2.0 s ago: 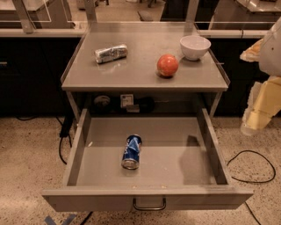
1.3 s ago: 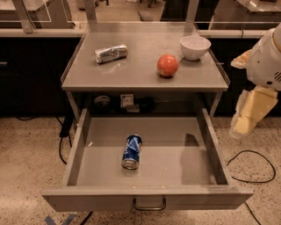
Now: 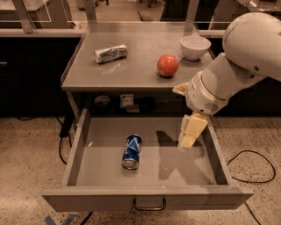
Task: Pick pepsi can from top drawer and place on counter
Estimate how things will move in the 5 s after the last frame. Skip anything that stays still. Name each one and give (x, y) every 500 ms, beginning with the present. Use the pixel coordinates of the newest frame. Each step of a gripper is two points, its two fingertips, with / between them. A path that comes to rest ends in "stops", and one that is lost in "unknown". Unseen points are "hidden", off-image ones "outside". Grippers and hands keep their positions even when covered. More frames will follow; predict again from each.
robot gripper: (173, 90)/(182, 150) (167, 88)/(179, 148) (156, 88)/(171, 146) (143, 91)/(163, 147) (133, 99)/(158, 151) (130, 100)/(157, 150) (125, 102)/(154, 149) (121, 107)/(151, 151) (117, 112)/(149, 155) (115, 113)/(149, 154) (111, 115)/(147, 154)

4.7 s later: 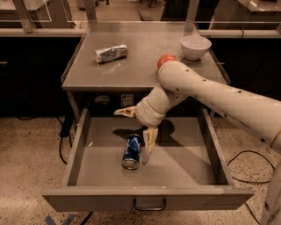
blue pepsi can: (132, 152) (132, 152) (132, 152) (132, 152) (132, 152) (130, 151) (126, 148) (126, 147) (126, 147) (125, 146) (125, 143)
robot gripper: (114, 113)/(148, 154) (110, 116)/(147, 154) (109, 120)/(146, 158) (109, 126)/(145, 163) (110, 131)/(145, 168) (107, 135)/(138, 166) (112, 144)/(130, 162) (113, 145)/(127, 160) (113, 145)/(127, 160) (113, 144)/(127, 159) (113, 141)/(128, 156)

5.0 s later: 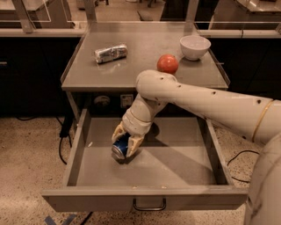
blue pepsi can: (125, 143) (126, 135) (126, 129) (124, 120) (121, 101) (118, 87) (115, 78) (113, 71) (113, 62) (113, 56) (113, 54)
robot gripper: (113, 141)/(128, 156) (113, 134)/(129, 150) (113, 127)/(130, 143) (109, 119)/(127, 134) (103, 99)/(124, 113) (99, 86)/(121, 101) (97, 77)/(118, 91) (95, 70)/(116, 84) (96, 61)/(116, 74) (96, 55)/(115, 68) (97, 54)/(116, 66)

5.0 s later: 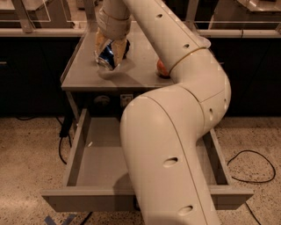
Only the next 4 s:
blue pepsi can: (113, 54) (112, 57) (110, 61) (109, 61) (105, 60) (104, 63) stops
robot gripper: (97, 54)/(116, 66) (96, 58)/(115, 68) (94, 60)/(112, 71) (94, 60)/(111, 71) (91, 56)/(109, 70) (83, 45)/(122, 72) (80, 42)/(126, 73) (84, 33)/(130, 69) (93, 13)/(138, 61)

